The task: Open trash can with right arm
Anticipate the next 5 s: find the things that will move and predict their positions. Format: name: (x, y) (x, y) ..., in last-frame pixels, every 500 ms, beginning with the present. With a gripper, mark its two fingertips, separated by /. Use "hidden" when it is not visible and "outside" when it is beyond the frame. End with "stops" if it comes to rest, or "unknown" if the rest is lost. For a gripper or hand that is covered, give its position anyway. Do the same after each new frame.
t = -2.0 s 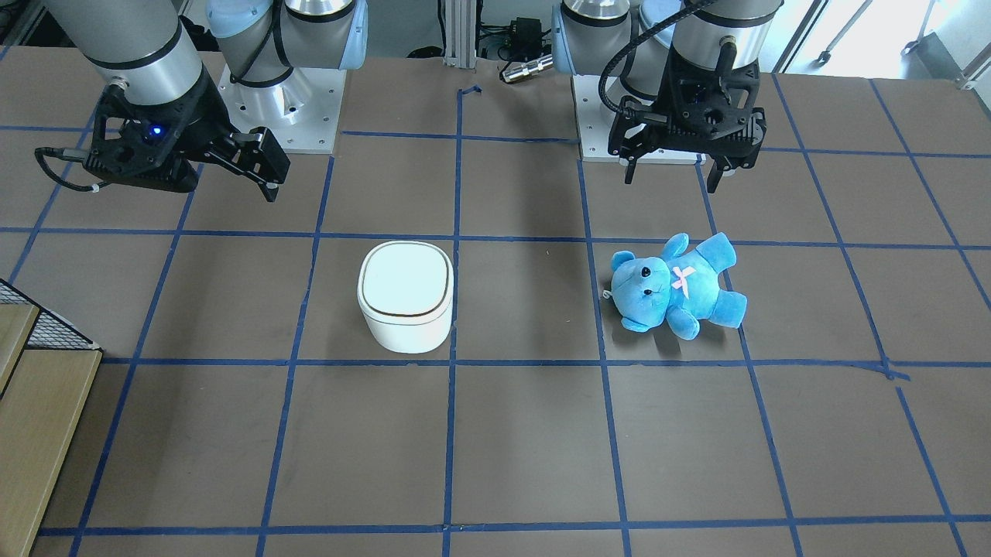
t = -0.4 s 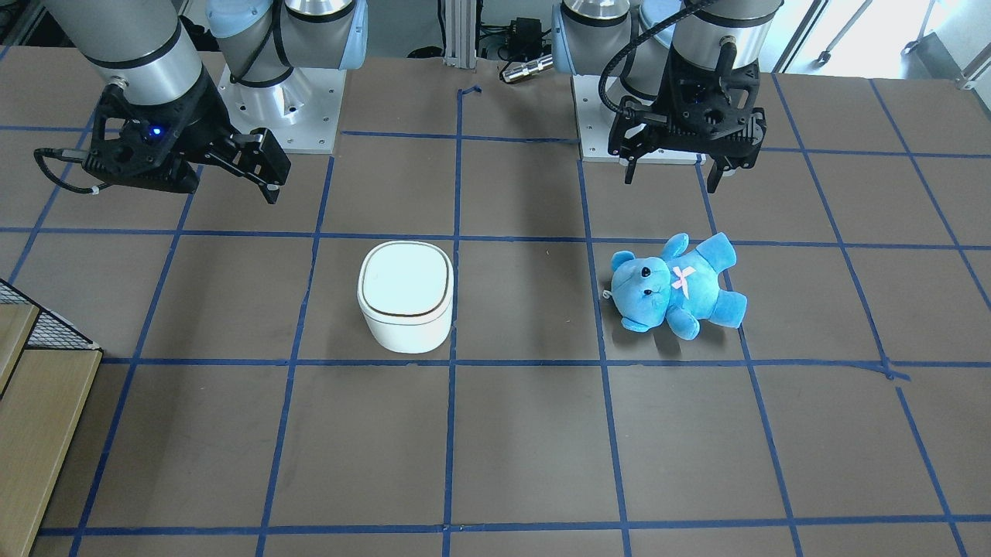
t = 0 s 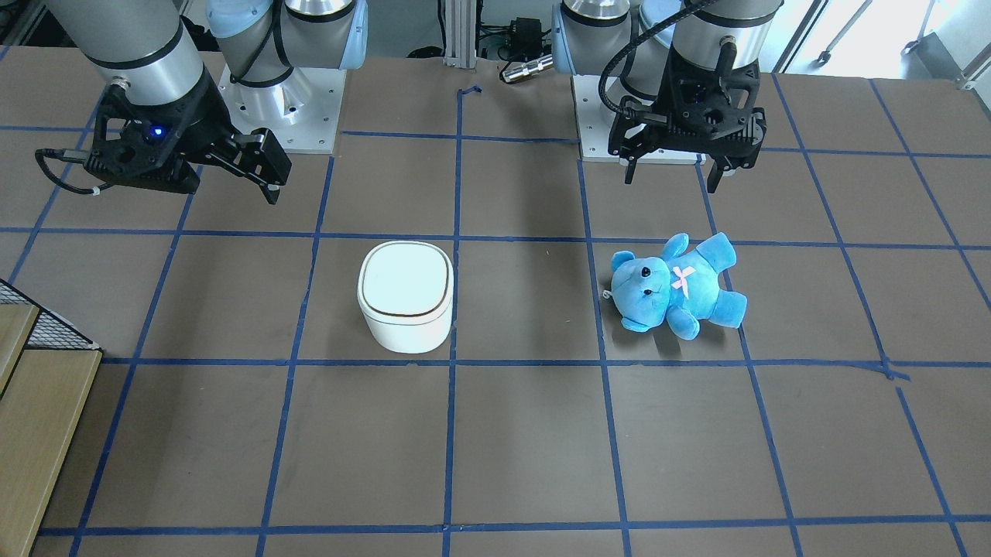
robot's right gripper: (273, 199)/(199, 189) (275, 203)/(202, 193) (272, 209)/(208, 201) (251, 216)/(240, 215) (265, 221)/(264, 221) (310, 246)/(310, 246) (349, 271)/(349, 271) (366, 278)/(366, 278) stops

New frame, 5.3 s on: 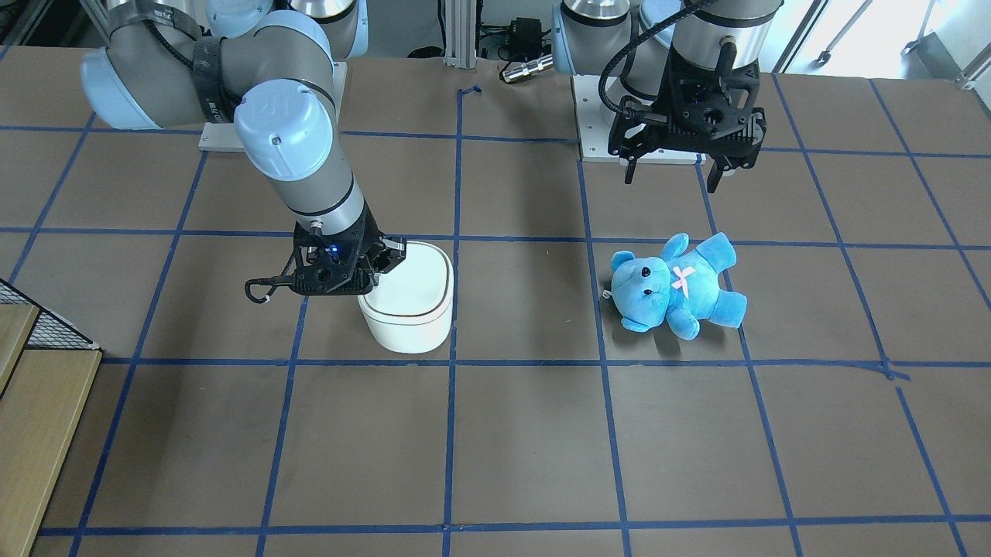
white trash can lid: (406, 277) (406, 277) (407, 275) (412, 270) (417, 266) (423, 263) stops
robot's right gripper: (374, 280)/(374, 280) (375, 281)/(374, 281) (374, 280)/(374, 280) (374, 274)/(367, 274) (365, 265)/(305, 262) (316, 232)/(244, 226) (289, 185)/(215, 178) (287, 168)/(214, 160) stops

